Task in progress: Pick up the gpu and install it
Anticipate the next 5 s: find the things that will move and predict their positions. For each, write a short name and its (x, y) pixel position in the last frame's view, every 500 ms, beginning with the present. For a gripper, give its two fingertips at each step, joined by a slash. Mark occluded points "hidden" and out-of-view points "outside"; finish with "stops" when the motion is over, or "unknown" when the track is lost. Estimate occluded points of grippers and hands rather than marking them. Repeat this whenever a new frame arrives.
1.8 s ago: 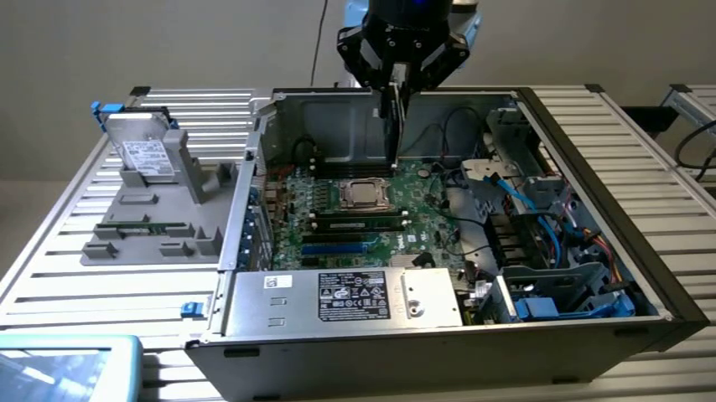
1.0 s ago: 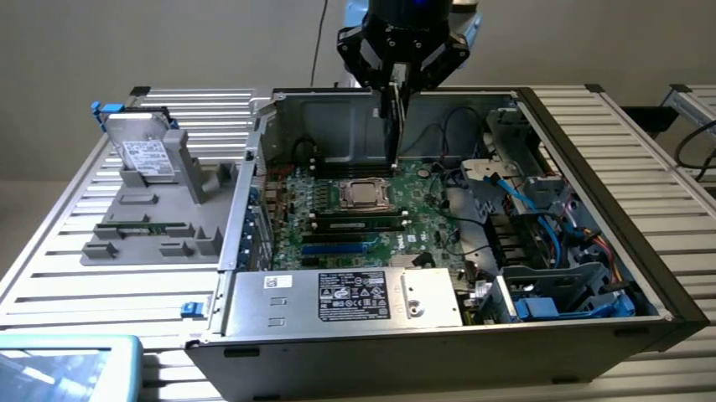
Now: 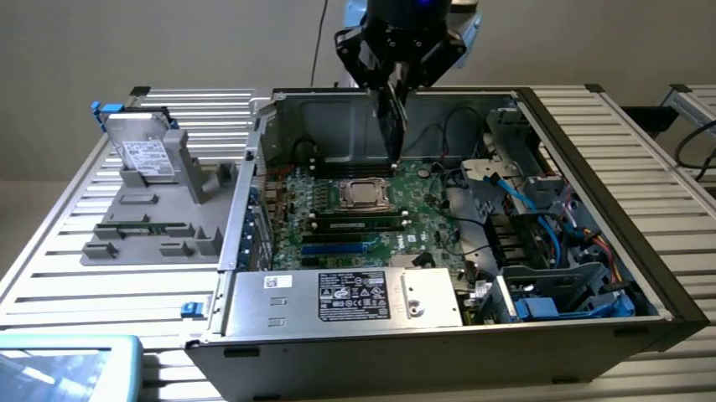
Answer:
graphics card with black cooler: (389, 113) (387, 112) (384, 111) (382, 110) (379, 109) (375, 109) (372, 109) (368, 109) (365, 111) (363, 114) (362, 116)
gripper: (393, 108)/(378, 109) (391, 107)/(376, 108) (389, 106)/(374, 108) (388, 107)/(374, 109) (385, 107)/(372, 111) (383, 108)/(370, 113) (380, 109)/(368, 114) (378, 111)/(367, 116) (375, 112)/(365, 118) stops

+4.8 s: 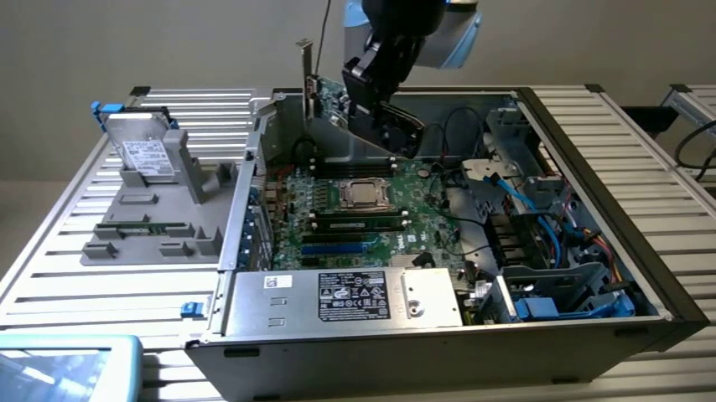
graphics card with black cooler: (362, 115) (362, 118) (361, 121) (361, 125) (361, 129) (361, 132) (361, 135) (361, 138) (361, 141) stops
gripper: (372, 115)/(364, 122) (370, 117)/(363, 125) (369, 120)/(363, 128) (372, 123)/(367, 132) (373, 126)/(369, 136) (372, 130)/(370, 140) (372, 133)/(371, 143) (371, 135)/(372, 145) stops

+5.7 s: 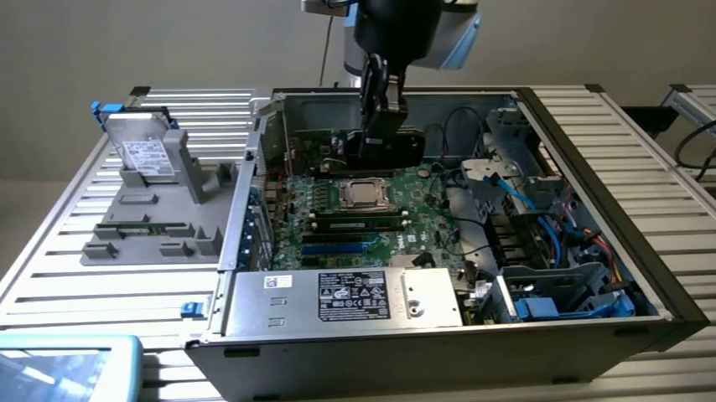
graphics card with black cooler: (355, 151) (352, 156) (350, 161) (347, 166) (344, 174) (342, 182) (340, 190) (338, 198) (336, 203) (335, 208) (333, 213)
gripper: (365, 144)/(367, 154) (362, 149)/(364, 158) (359, 155)/(361, 164) (358, 160)/(360, 170) (356, 168)/(358, 177) (354, 177)/(355, 187) (352, 184)/(353, 194) (351, 190)/(352, 200) (349, 196)/(351, 206) (348, 202)/(349, 212) (347, 206)/(348, 216)

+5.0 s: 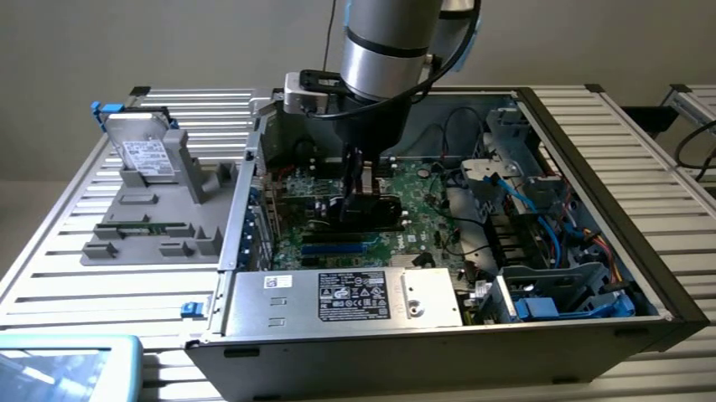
graphics card with black cooler: (333, 213) (333, 214) (331, 216) (330, 220) (329, 222) (327, 224) (326, 226) stops
gripper: (347, 206)/(348, 216) (346, 206)/(348, 216) (346, 210)/(347, 220) (344, 212)/(345, 223) (343, 214)/(344, 224) (342, 216)/(342, 226) (341, 218)/(342, 229) stops

